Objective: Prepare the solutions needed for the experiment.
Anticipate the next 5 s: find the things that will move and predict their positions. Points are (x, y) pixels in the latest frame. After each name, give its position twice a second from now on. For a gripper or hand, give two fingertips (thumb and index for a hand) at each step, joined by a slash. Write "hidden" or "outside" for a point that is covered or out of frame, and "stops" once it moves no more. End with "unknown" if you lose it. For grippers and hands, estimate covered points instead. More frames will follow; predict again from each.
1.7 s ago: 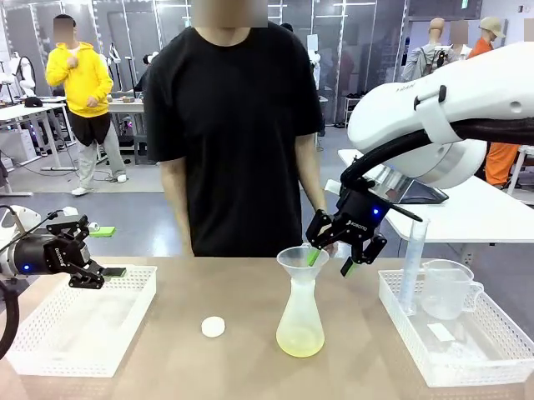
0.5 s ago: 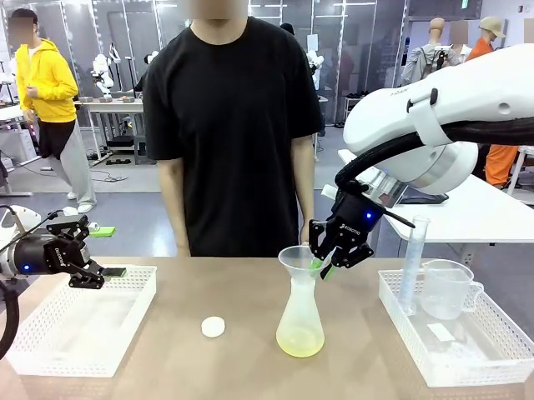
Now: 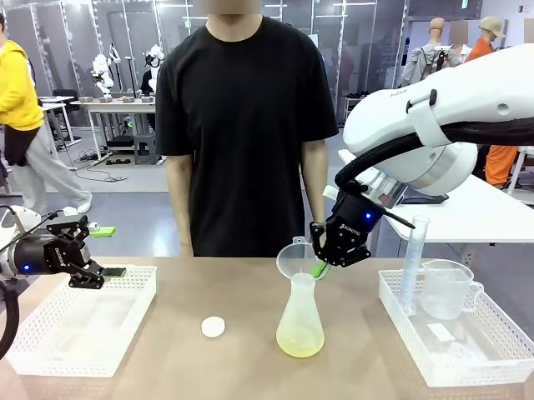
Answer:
clear plastic funnel: (301, 265) (302, 252) (304, 239) (307, 230) (334, 230) (392, 241) (449, 259) (460, 269) (463, 287) (463, 329) (463, 334)
conical flask with yellow liquid: (300, 319) (300, 319) (300, 319) (300, 319) (300, 319) (300, 319) (300, 319) (300, 319) (300, 319) (300, 319) (286, 291)
hand on the right: (315, 252)/(320, 260) (316, 254)/(322, 260) (317, 255)/(323, 261) (316, 256)/(323, 262) (316, 256)/(322, 261) (315, 256)/(322, 260) (314, 256)/(322, 260) (314, 256)/(322, 260) (306, 260)/(324, 270) (285, 280)/(320, 297) (281, 250)/(296, 269)
robot's right gripper: (317, 276)/(316, 275) (316, 268)/(315, 267) (318, 250)/(317, 249) (324, 240)/(322, 240) (345, 239)/(343, 238) (414, 257)/(413, 256) (474, 271)/(473, 270) (483, 279)/(482, 278) (482, 298)/(481, 297) (489, 324)/(466, 308) (491, 327)/(464, 307)

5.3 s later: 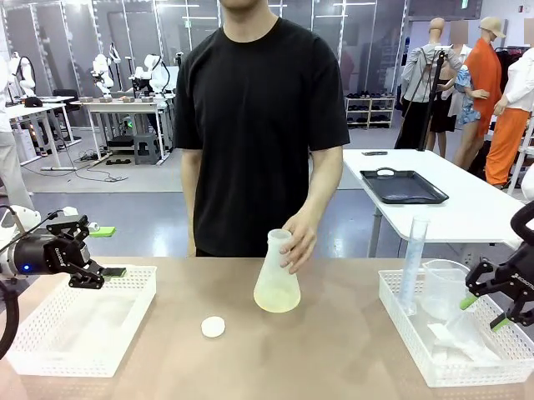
conical flask with yellow liquid: (278, 274) (268, 264) (278, 255) (282, 240) (282, 238) (268, 236) (276, 235) (275, 237) (270, 238) (273, 239) (274, 241)
white screw cap: (213, 327) (213, 327) (213, 327) (221, 310) (256, 233) (268, 200) (274, 200) (272, 202) (266, 204) (268, 206) (271, 207)
hand on the left: outside outside (198, 250)/(193, 258) (228, 288)/(217, 303) (257, 220)/(259, 237) (268, 189)/(275, 200) (274, 178)/(273, 187) (268, 192)/(271, 190) (276, 193)/(269, 204) (273, 194)/(270, 201) (272, 200)/(278, 198)
hand on the right: (279, 233)/(281, 252) (275, 223)/(272, 242) (281, 215)/(281, 234) (280, 203)/(287, 216) (276, 206)/(284, 220) (267, 204)/(267, 215) (271, 203)/(275, 215) (271, 204)/(273, 217) (268, 205)/(267, 218) (271, 204)/(270, 219) (273, 205)/(278, 221)
robot's right gripper: (491, 327)/(464, 307) (491, 327)/(464, 307) (489, 315)/(463, 294) (472, 269)/(456, 242) (450, 250)/(447, 218) (435, 260)/(436, 227) (429, 264)/(433, 226) stops

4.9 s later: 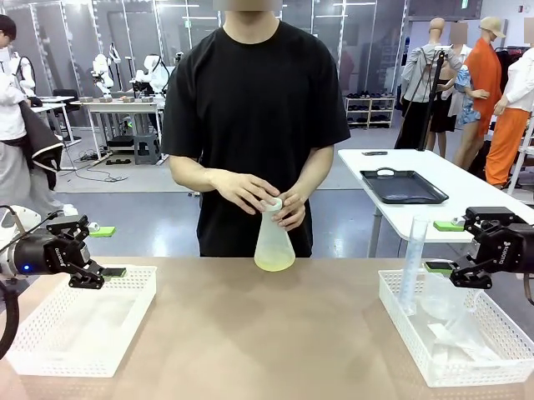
clear plastic funnel: (463, 337) (463, 337) (463, 337) (463, 337) (463, 337) (463, 337) (463, 337) (463, 337) (463, 337) (463, 337) (441, 288)
conical flask with yellow liquid: (274, 238) (276, 250) (264, 306) (263, 322) stops
white screw cap: (271, 205) (270, 215) (267, 265) (263, 284) stops
white perforated basket: (456, 328) (456, 328) (456, 328) (456, 328) (456, 328) (456, 328) (456, 328) (456, 328) (456, 328) (456, 328) (434, 282)
clear graduated cylinder: (412, 266) (412, 266) (412, 266) (412, 266) (412, 266) (412, 266) (412, 266) (412, 266) (412, 266) (412, 266) (398, 230)
clear measuring cup with handle: (447, 289) (447, 289) (447, 289) (447, 289) (447, 289) (447, 289) (447, 289) (447, 289) (447, 289) (447, 289) (428, 252)
hand on the left: (272, 198)/(279, 194) (271, 209)/(276, 215) (272, 257)/(273, 267) (265, 275)/(270, 288) (231, 227)/(225, 233) (213, 244)/(208, 251) (218, 256)/(213, 265) (313, 245)/(312, 255) (399, 279)/(403, 292) (463, 341)/(471, 358) (448, 301)/(456, 316)
hand on the right: (273, 204)/(274, 218) (274, 206)/(295, 231) (319, 225)/(322, 230) (319, 233)/(318, 238) (305, 240)/(304, 247) (305, 236)/(305, 243) (310, 232)/(311, 238) (335, 224)/(333, 230) (362, 223)/(355, 231) (384, 259)/(392, 263) (379, 231)/(387, 236)
robot's left gripper: (114, 235)/(124, 271) (114, 235)/(124, 271) (114, 235)/(124, 271) (114, 235)/(124, 271) (114, 235)/(124, 271) (121, 232)/(131, 266) (180, 236)/(188, 250) (215, 242)/(218, 248) (217, 243)/(221, 249) (229, 242)/(237, 234) (235, 253)/(250, 238)

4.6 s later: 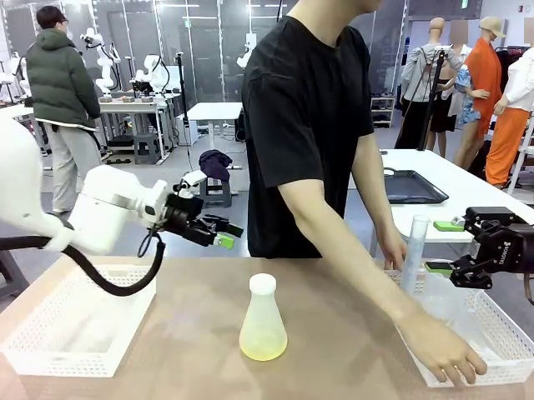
clear plastic funnel: (463, 337) (436, 276) (409, 216) (397, 178) (405, 177) (408, 179) (409, 180) (409, 180) (410, 180) stops
white perforated basket: (86, 320) (86, 320) (86, 320) (86, 320) (86, 320) (88, 319) (95, 316) (100, 315) (102, 314) stops
white perforated basket: (456, 328) (429, 271) (402, 214) (391, 177) (399, 176) (402, 178) (403, 179) stops
clear graduated cylinder: (412, 266) (395, 221) (377, 177) (372, 150) (381, 153) (384, 155) stops
clear measuring cup with handle: (447, 289) (424, 242) (400, 196) (391, 167) (399, 167) (402, 169) (403, 170) stops
hand on the left: (476, 353)/(485, 372) (442, 287)/(448, 301) (408, 221)/(412, 231) (393, 179)/(395, 187) (402, 178)/(403, 186) (403, 182)/(404, 190) (404, 182)/(404, 191) (405, 182)/(405, 191) (409, 182)/(408, 191) (417, 183)/(416, 191) (423, 183)/(422, 190)
hand on the right: (388, 266)/(399, 270) (376, 222)/(383, 227) (365, 178)/(368, 184) (365, 152)/(364, 159) (376, 155)/(374, 162) (379, 160)/(377, 167) (380, 160)/(378, 167) (380, 160)/(379, 167) (381, 160)/(379, 167) (383, 158)/(382, 165) (384, 155)/(385, 163)
robot's left gripper: (234, 244)/(242, 232) (234, 253)/(250, 238) (235, 253)/(251, 239) (240, 280)/(262, 261) (224, 297)/(255, 279) (237, 298)/(267, 279) (249, 301)/(281, 283) (251, 309)/(286, 294) (248, 312)/(287, 298) (254, 317)/(293, 303) (260, 319)/(291, 308)

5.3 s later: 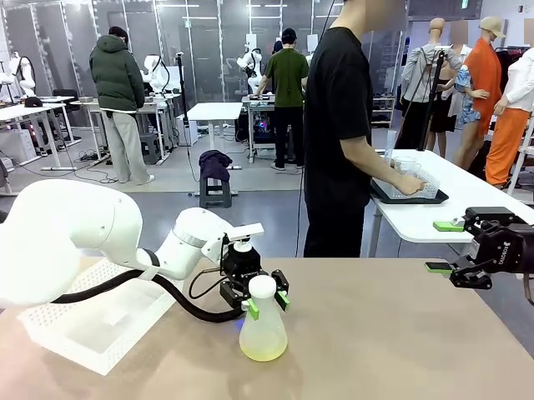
conical flask with yellow liquid: (263, 323) (259, 322) (257, 317) (249, 293) (219, 248) (166, 217) (126, 239) (100, 257) (100, 273) (103, 286) (106, 291)
white screw cap: (262, 286) (261, 284) (260, 279) (252, 255) (218, 210) (160, 180) (116, 202) (88, 221) (88, 236) (92, 250) (96, 255)
robot's left gripper: (266, 318)/(286, 311) (275, 313)/(277, 312) (269, 311)/(279, 307) (263, 284)/(273, 281) (228, 233)/(238, 229) (175, 202)/(182, 197) (124, 217)/(129, 212) (109, 237)/(115, 232) (108, 248)/(113, 243) (113, 265)/(119, 260) (114, 269)/(121, 263)

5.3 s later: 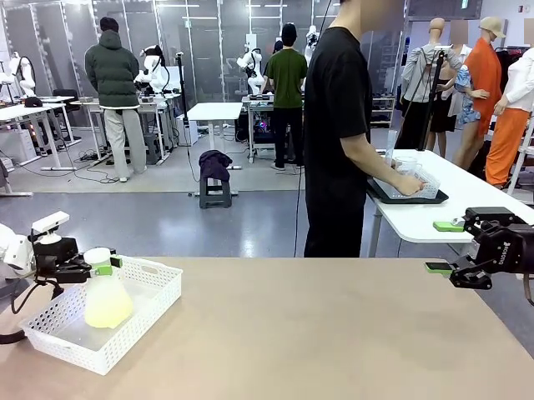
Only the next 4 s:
robot's left gripper: (109, 273)/(123, 261) (94, 280)/(118, 260) (82, 280)/(107, 260) (64, 276)/(89, 257) (62, 276)/(87, 257) (63, 276)/(87, 257) (26, 265)/(57, 264) (4, 253)/(29, 281) (13, 258)/(33, 288)

